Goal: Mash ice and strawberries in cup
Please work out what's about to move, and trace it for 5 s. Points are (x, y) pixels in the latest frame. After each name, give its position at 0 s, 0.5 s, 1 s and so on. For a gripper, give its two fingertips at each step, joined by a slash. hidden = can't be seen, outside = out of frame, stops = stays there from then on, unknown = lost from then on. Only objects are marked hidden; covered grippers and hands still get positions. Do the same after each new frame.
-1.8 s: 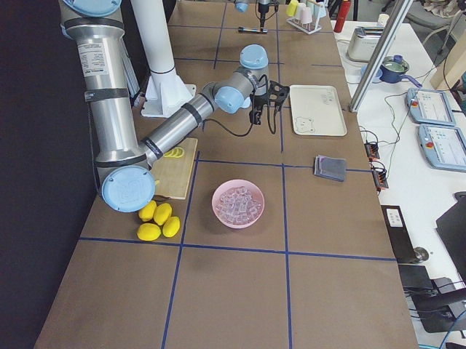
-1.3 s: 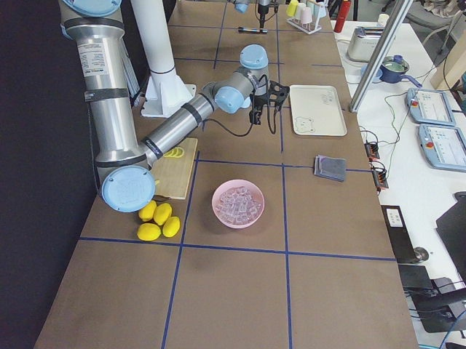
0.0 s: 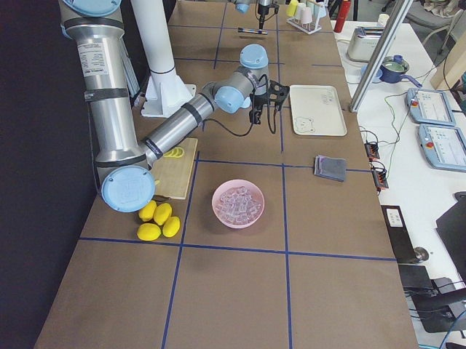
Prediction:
metal muddler with black tip: (252, 31) (256, 35) (260, 39) (264, 43) hidden hidden hidden hidden hidden hidden hidden
robot's left gripper: (259, 33)/(259, 35) (271, 32)/(270, 33) (272, 39)/(269, 38) (270, 45)/(265, 45) (259, 55)/(254, 56) (258, 62)/(253, 63) (255, 65)/(250, 66) (254, 69)/(249, 70) (254, 73)/(249, 74) stops

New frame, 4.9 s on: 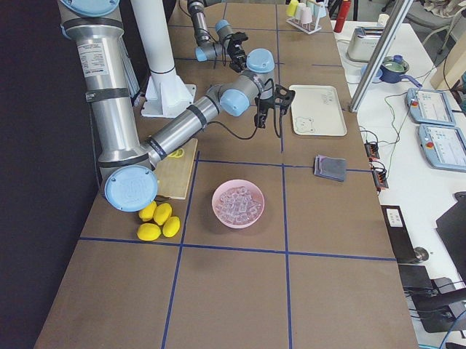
metal muddler with black tip: hidden hidden hidden hidden (277, 42) (268, 34) (261, 29) (256, 29) (253, 29) stops
robot's left gripper: (251, 76)/(247, 77) (251, 69)/(246, 70) (260, 62)/(255, 64) (275, 58)/(272, 60) (284, 44)/(282, 46) (278, 31)/(277, 33) (265, 29)/(265, 32) (261, 29)/(261, 32) stops

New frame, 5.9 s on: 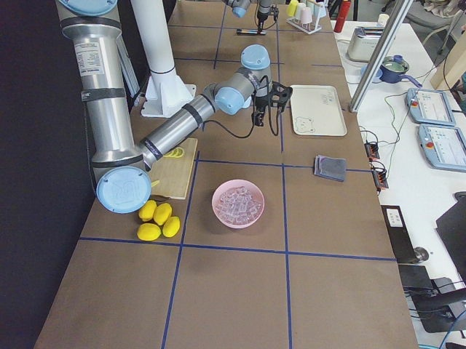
robot's left gripper: (258, 31)/(257, 34) (259, 29)/(258, 35) (261, 27)/(261, 34) (264, 21)/(263, 25) (266, 5)/(265, 9) outside outside outside outside stops
robot's right gripper: (270, 106)/(261, 124) (270, 107)/(261, 125) (269, 110)/(260, 128) (266, 124)/(258, 142) (263, 148)/(258, 168) (261, 181)/(259, 204) (249, 211)/(249, 236) (243, 216)/(244, 241) stops

